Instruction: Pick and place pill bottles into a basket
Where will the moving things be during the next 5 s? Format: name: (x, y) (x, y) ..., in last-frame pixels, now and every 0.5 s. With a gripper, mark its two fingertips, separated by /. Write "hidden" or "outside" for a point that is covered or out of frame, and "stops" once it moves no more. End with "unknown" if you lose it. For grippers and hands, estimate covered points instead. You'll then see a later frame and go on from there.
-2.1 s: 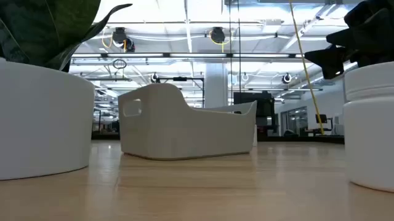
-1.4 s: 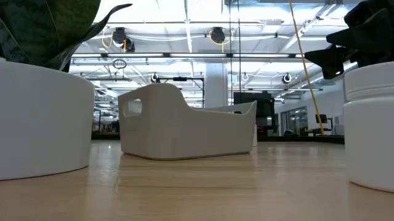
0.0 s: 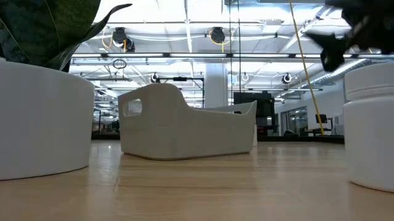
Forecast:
robot's right gripper: (325, 13)/(307, 39) outside (327, 20)/(321, 39) (281, 19)/(283, 40) outside outside outside outside outside outside outside

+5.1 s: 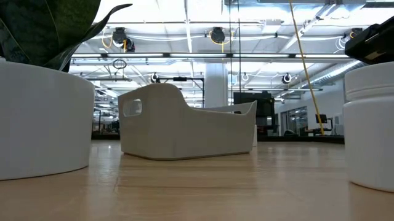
white pill bottle: hidden hidden (311, 5) (249, 3) (187, 0) (186, 37) (195, 85) (198, 117) (198, 127) stops
robot's right gripper: outside outside outside outside outside (188, 24)/(190, 35) (192, 68)/(194, 74) (197, 110)/(200, 112) stops

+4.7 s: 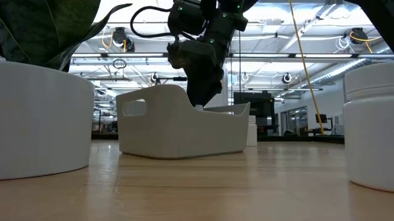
robot's right gripper: (193, 109)/(196, 113) (195, 109)/(201, 115) (195, 75)/(201, 86) outside/(202, 10) outside outside outside outside/(276, 7) outside/(320, 39) outside/(356, 95) outside/(345, 88)

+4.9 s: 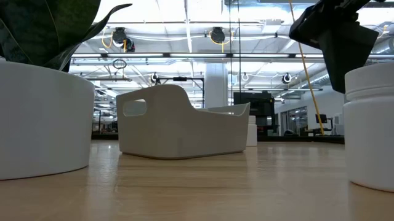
white pill bottle: (388, 127) (388, 127) (386, 126) (356, 95) (281, 32) (228, 0) (217, 17) (219, 63) (228, 98) (226, 109) (225, 120)
robot's right gripper: outside/(347, 87) outside/(346, 102) outside/(354, 98) (384, 67)/(346, 87) outside/(258, 9) outside outside/(223, 11) (216, 48)/(218, 59) (224, 75)/(226, 81) (225, 100)/(225, 104) (222, 111)/(222, 114)

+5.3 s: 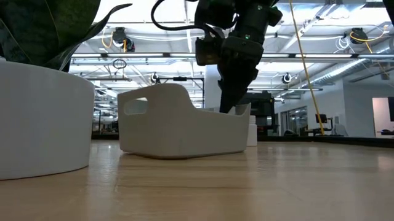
robot's right gripper: (226, 112)/(225, 115) (224, 95)/(224, 102) (215, 31)/(218, 48) (226, 5)/(230, 22) (226, 18)/(232, 28) (230, 36)/(236, 44) (227, 54)/(233, 60) (237, 79)/(243, 86) (241, 96)/(248, 102) (243, 105)/(250, 110) (240, 110)/(247, 115)

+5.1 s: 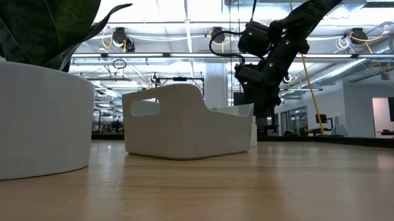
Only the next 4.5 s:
white pill bottle: (249, 131) (249, 131) (249, 131) (248, 131) (236, 98) hidden hidden hidden (190, 0) (192, 34)
robot's right gripper: (241, 113)/(248, 117) (242, 114)/(249, 118) (242, 121)/(250, 124) (243, 120)/(247, 122) (232, 92)/(238, 97) (236, 17)/(238, 28) outside outside outside (193, 19)/(199, 32)

